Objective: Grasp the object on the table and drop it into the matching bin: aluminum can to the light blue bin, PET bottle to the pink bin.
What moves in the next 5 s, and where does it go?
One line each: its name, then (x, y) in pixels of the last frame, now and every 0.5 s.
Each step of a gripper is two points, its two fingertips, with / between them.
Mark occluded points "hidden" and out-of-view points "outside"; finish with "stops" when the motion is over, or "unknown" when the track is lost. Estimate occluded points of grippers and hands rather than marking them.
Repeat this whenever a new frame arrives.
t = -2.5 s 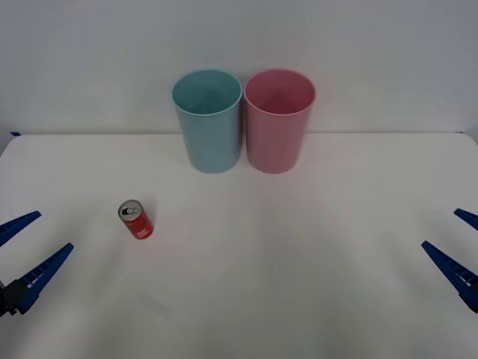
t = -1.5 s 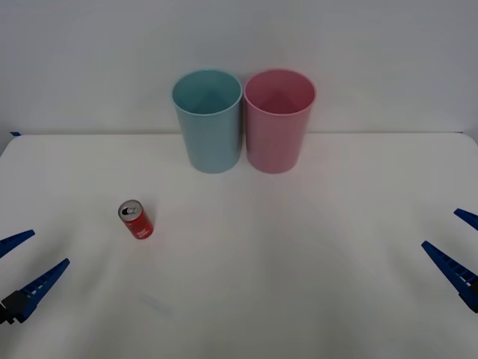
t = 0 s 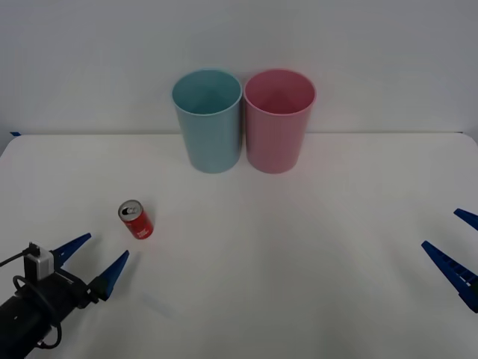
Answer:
red aluminum can: (136, 219) (136, 219) (136, 219) (136, 219) (136, 220) (132, 219) (120, 209) (100, 192) (72, 171) (82, 126) (114, 78)
robot's left gripper: (124, 253)/(88, 237) (141, 238)/(106, 224) (153, 227)/(119, 214) (161, 221)/(127, 209) (150, 217)/(138, 213) (143, 215)/(141, 214) (133, 205)/(131, 204) (117, 189)/(114, 188) (88, 163)/(85, 162) (94, 119)/(91, 119) (126, 70)/(123, 69)

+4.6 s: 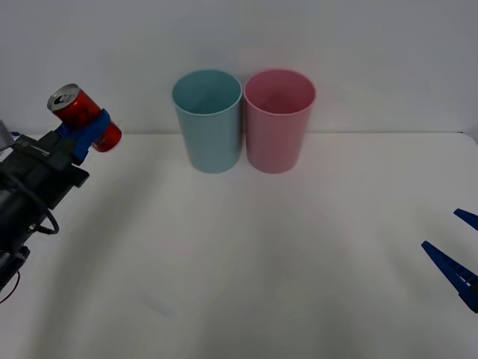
red aluminum can: (84, 117) (121, 71) (155, 51) (175, 46) (191, 42) hidden hidden hidden hidden hidden hidden
robot's left gripper: (99, 109)/(96, 108) (133, 63)/(131, 62) (166, 45)/(163, 45) (190, 38)/(188, 37) (201, 36)/(198, 36) (217, 39)/(186, 34) (199, 49)/(163, 43) (158, 73)/(122, 65) (105, 117)/(67, 101) (50, 173)/(10, 148) (15, 218)/outside

